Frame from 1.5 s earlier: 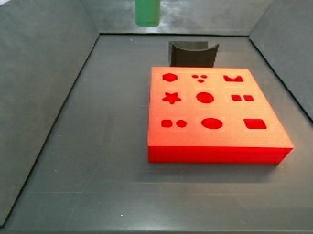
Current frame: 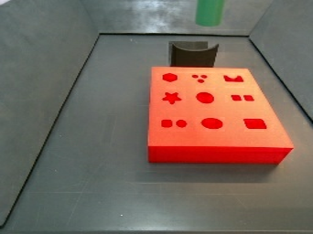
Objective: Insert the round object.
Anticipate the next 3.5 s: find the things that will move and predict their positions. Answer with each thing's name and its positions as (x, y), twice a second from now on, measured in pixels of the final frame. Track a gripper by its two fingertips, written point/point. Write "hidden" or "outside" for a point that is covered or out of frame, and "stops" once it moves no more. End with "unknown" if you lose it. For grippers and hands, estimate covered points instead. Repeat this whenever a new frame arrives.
green cylinder peg: (210, 11) (217, 24) (219, 38) (216, 51) (216, 65) (214, 74) stops
gripper: outside outside (234, 37)/(211, 36) (225, 50)/(203, 48) (231, 60)/(209, 57) (227, 70)/(205, 67) (225, 66)/(204, 63) (224, 70)/(203, 66)

